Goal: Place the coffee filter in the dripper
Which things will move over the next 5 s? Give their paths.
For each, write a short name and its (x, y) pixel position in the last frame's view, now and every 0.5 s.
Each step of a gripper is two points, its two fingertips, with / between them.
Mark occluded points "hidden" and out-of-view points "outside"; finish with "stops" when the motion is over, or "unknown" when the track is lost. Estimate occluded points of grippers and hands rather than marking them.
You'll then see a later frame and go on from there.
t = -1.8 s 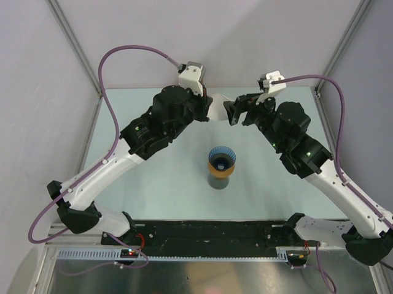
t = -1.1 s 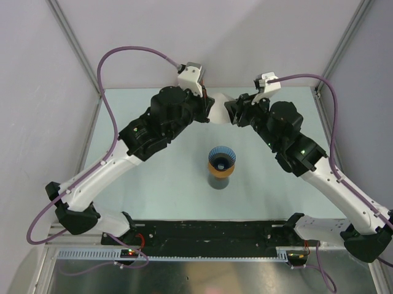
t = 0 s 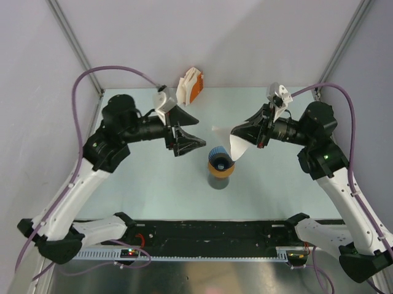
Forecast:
white paper coffee filter: (234, 141) (233, 154) (232, 161) (231, 161) (231, 158) (230, 156) (230, 161) (229, 160) (229, 159) (223, 117) (223, 72)
robot's left gripper: (199, 122)/(206, 141) (210, 140)/(210, 156) (213, 150)/(212, 162) (214, 156)/(214, 160) (214, 159)/(214, 159) (213, 153)/(213, 155) (211, 145)/(211, 166) (215, 155)/(214, 164) (215, 161)/(215, 161) (209, 129)/(209, 129) (214, 88)/(214, 88)
robot's right gripper: (229, 129)/(229, 129) (229, 144)/(229, 144) (228, 152)/(228, 152) (226, 154)/(226, 154) (227, 154)/(226, 152) (231, 150)/(231, 150) (232, 154)/(232, 154) (230, 157)/(230, 157) (230, 157)/(230, 157) (251, 125)/(258, 109) (235, 107)/(241, 92)

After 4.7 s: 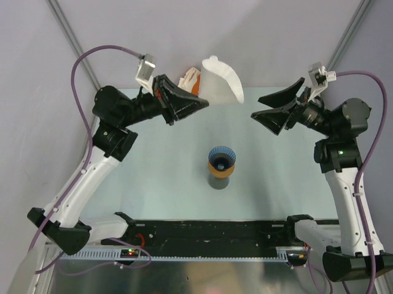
white paper coffee filter: (219, 83) (226, 64) (221, 55) (225, 55) (228, 58) (233, 63) (231, 72) (228, 82) (225, 88) stops
robot's left gripper: (209, 101)/(209, 101) (217, 85)/(217, 85) (217, 80)/(217, 80) (218, 78)/(218, 78) (220, 81)/(220, 81) (221, 83)/(220, 84) (223, 96)/(223, 101) (221, 102)/(219, 113) (217, 104)/(216, 113) (216, 102)/(215, 111) (215, 104)/(215, 104)
robot's right gripper: (252, 113)/(259, 98) (228, 95)/(236, 83) (223, 76)/(231, 69) (221, 78)/(230, 68) (221, 72)/(224, 67) (228, 69)/(228, 69) (229, 81)/(229, 81) (227, 90)/(227, 90) (225, 97)/(225, 97) (223, 101)/(223, 101) (225, 102)/(226, 97)

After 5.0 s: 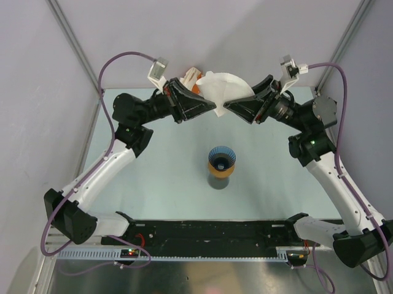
white paper coffee filter: (223, 91) (222, 84) (221, 79) (221, 78) (221, 79) (219, 80) (216, 85) (219, 89) (219, 89) (225, 101) (220, 140)
robot's left gripper: (215, 104)/(215, 104) (213, 95)/(213, 95) (213, 93)/(213, 93) (206, 82)/(206, 82) (201, 73)/(201, 76) (214, 88)/(213, 95) (214, 93)/(214, 93) (216, 95)/(216, 95) (217, 96)/(217, 96) (188, 95)/(193, 108) (183, 112)/(190, 132)
robot's right gripper: (225, 103)/(226, 97) (218, 107)/(220, 99) (216, 102)/(216, 102) (215, 103)/(215, 103) (216, 103)/(216, 103) (216, 104)/(216, 104) (215, 110)/(215, 107) (230, 95)/(231, 90) (235, 88)/(235, 88) (243, 103)/(243, 103) (236, 138)/(236, 138)

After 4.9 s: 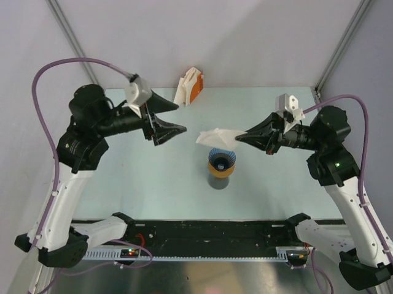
white paper coffee filter: (220, 138) (219, 148) (217, 152) (213, 154) (214, 133) (218, 126) (218, 124) (220, 127) (221, 129) (223, 130) (227, 130)
robot's left gripper: (179, 107)/(186, 127) (194, 131)/(197, 148) (202, 140)/(203, 150) (210, 152)/(210, 158) (211, 136)/(211, 136) (216, 129)/(216, 129) (216, 126)/(216, 126) (218, 131)/(218, 131) stops
robot's right gripper: (237, 135)/(237, 135) (234, 145)/(234, 145) (231, 149)/(231, 149) (225, 148)/(225, 148) (232, 149)/(237, 128) (222, 144)/(230, 120) (222, 138)/(227, 122) (221, 145)/(227, 122) (222, 147)/(227, 123) (224, 142)/(227, 129) (228, 139)/(229, 134)

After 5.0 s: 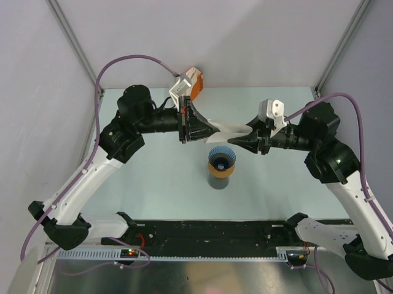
robot's left gripper: (219, 131)/(219, 131) (204, 116)/(209, 131) (200, 125)/(202, 152) (210, 131)/(213, 159) (212, 136)/(213, 153) (214, 144)/(214, 144) (216, 139)/(216, 139) (215, 135)/(215, 135) (215, 131)/(216, 140) (219, 125)/(222, 147) (225, 140)/(225, 140)
robot's right gripper: (228, 139)/(229, 134) (231, 138)/(231, 136) (230, 139)/(230, 138) (228, 144)/(228, 142) (226, 147)/(226, 145) (227, 153)/(226, 140) (229, 147)/(229, 132) (228, 142)/(228, 138) (230, 139)/(230, 139) (227, 144)/(227, 144) (227, 147)/(227, 147)

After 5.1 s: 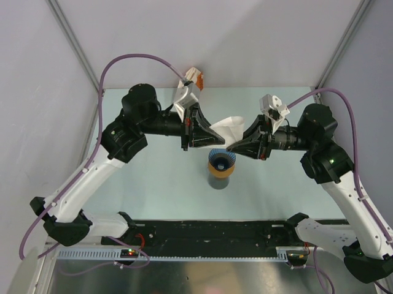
white paper coffee filter: (226, 132) (226, 132) (227, 134) (228, 138) (227, 138) (228, 136) (227, 132) (224, 126) (226, 120) (229, 114) (230, 113)
robot's left gripper: (225, 140)/(225, 140) (225, 140)/(225, 140) (226, 142)/(226, 142) (226, 143)/(226, 143) (226, 145)/(226, 145) (225, 143)/(225, 143) (226, 140)/(226, 142) (221, 131)/(222, 153) (224, 132)/(225, 140) (224, 131)/(224, 131) (219, 126)/(219, 126)
robot's right gripper: (227, 148)/(227, 145) (229, 140)/(229, 140) (230, 137)/(230, 137) (233, 133)/(233, 133) (234, 132)/(234, 129) (234, 147)/(235, 136) (234, 146)/(234, 146) (232, 142)/(232, 142) (232, 139)/(232, 139) (233, 134)/(233, 134) (236, 132)/(236, 132)

